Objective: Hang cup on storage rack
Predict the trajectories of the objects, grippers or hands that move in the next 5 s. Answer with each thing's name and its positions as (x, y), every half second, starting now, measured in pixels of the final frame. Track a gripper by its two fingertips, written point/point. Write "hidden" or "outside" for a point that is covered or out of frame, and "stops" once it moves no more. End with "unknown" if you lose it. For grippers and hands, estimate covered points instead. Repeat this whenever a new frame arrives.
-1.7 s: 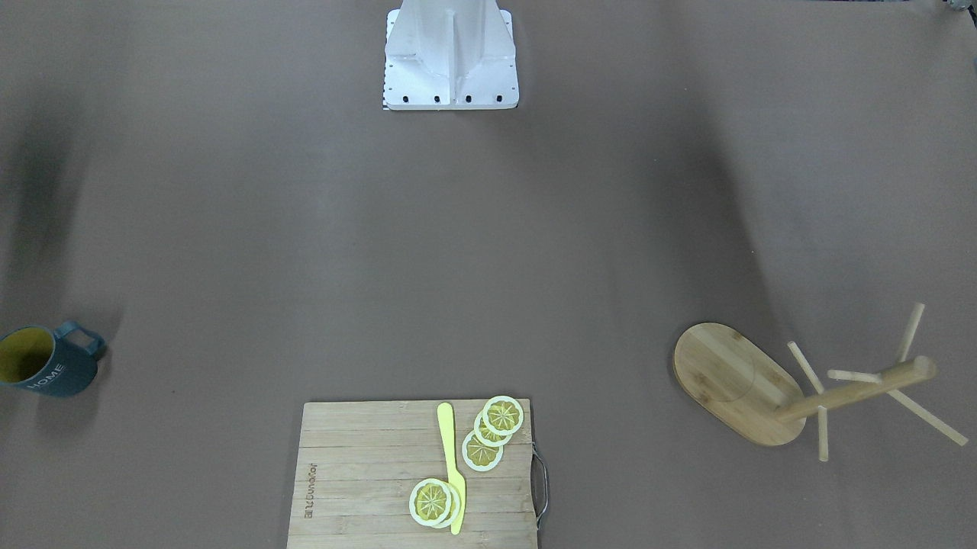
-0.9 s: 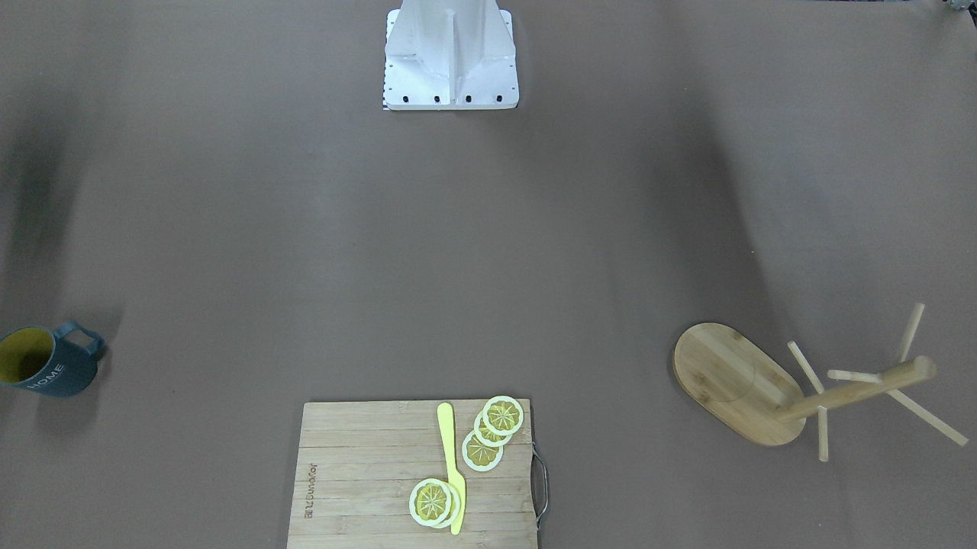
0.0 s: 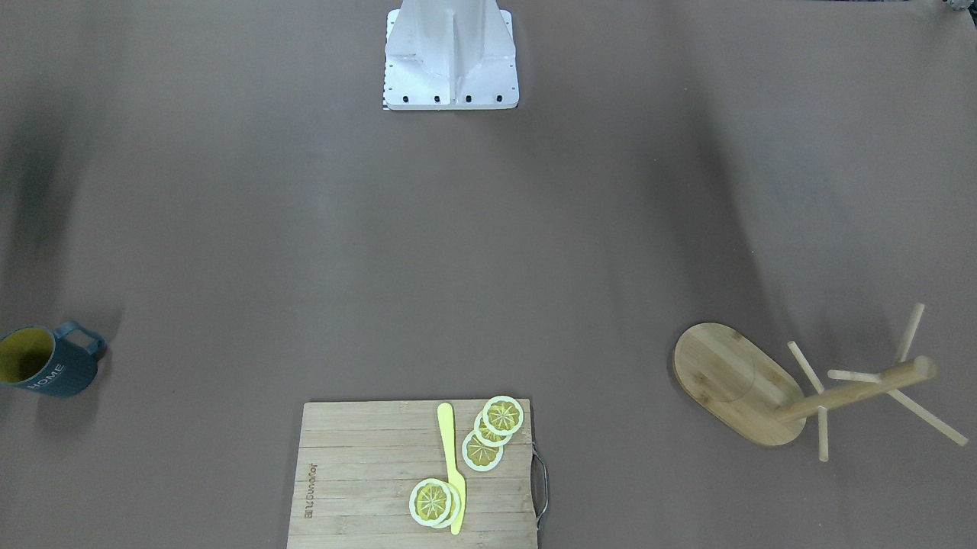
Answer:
blue mug with yellow interior: (50, 360) (50, 360) (50, 360) (50, 359) (50, 357) (147, 324) (275, 279) (390, 244) (446, 242) (475, 241) (476, 240)
robot's left gripper: outside outside/(975, 195) outside/(975, 193) outside/(975, 192) outside/(975, 192) outside/(975, 194) (969, 209)/(922, 196) (853, 218)/(808, 186) (702, 236)/(655, 195) (624, 251)/(577, 212) (594, 254)/(548, 218)
robot's right gripper: outside outside outside (23, 352)/outside (11, 355)/outside (39, 352)/(37, 352) (212, 291)/(210, 291) (365, 243)/(363, 243) (426, 240)/(424, 240) (446, 241)/(444, 240) (453, 234)/(447, 232)

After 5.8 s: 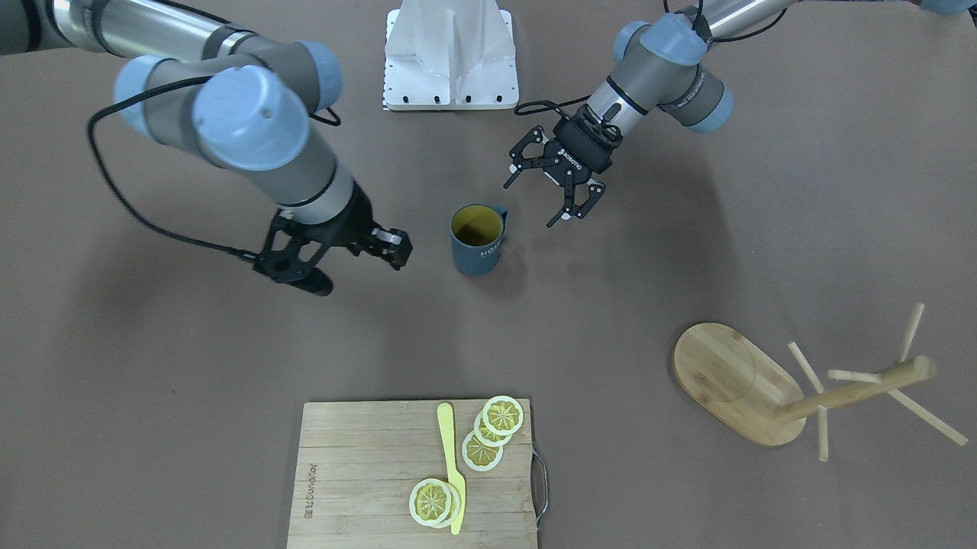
blue mug with yellow interior: (478, 239) (478, 239) (478, 239) (480, 239) (486, 239) (491, 238) (583, 281) (729, 352) (796, 377) (816, 376) (836, 374)
robot's left gripper: (545, 224)/(506, 188) (534, 217)/(496, 183) (524, 233)/(485, 201) (520, 241)/(489, 217) (505, 235)/(492, 225) (498, 224)/(488, 217) (536, 240)/(526, 232) (691, 314)/(689, 312) (760, 338)/(766, 340) (783, 328)/(795, 332) (824, 328)/(842, 333)
robot's right gripper: (390, 279)/(353, 266) (200, 314)/(159, 306) (50, 315)/outside (27, 313)/outside (27, 314)/outside (28, 315)/outside (26, 315)/outside (18, 312)/outside stops

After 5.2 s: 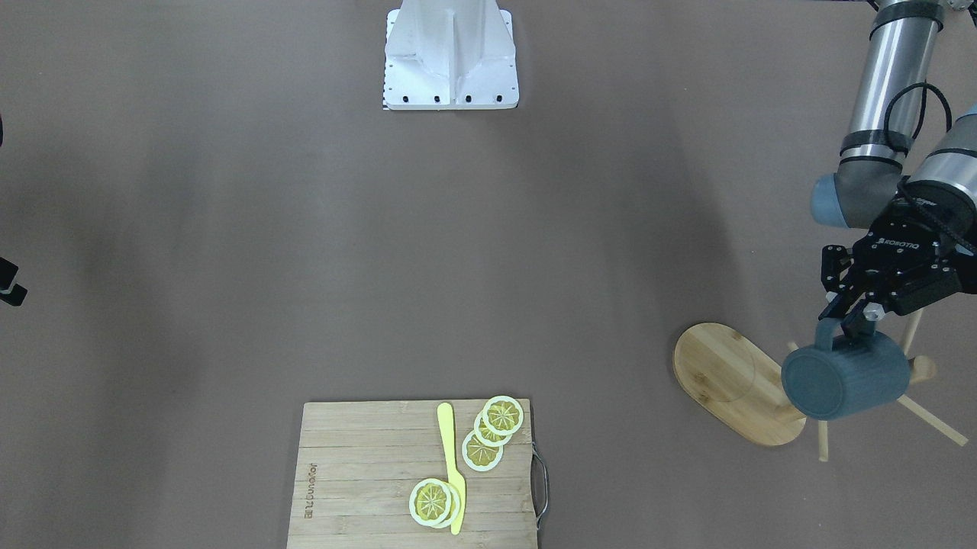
blue mug with yellow interior: (846, 374) (823, 383) stops
robot's left gripper: (828, 327)/(847, 332) (806, 306)/(881, 326) (809, 289)/(891, 308) (814, 280)/(895, 297) (834, 237)/(915, 245) (886, 237)/(936, 219) outside outside outside outside/(967, 211) outside/(965, 212)
robot's right gripper: (19, 308)/outside (22, 309)/outside (22, 309)/outside (23, 309)/outside (19, 308)/outside outside outside outside outside stops

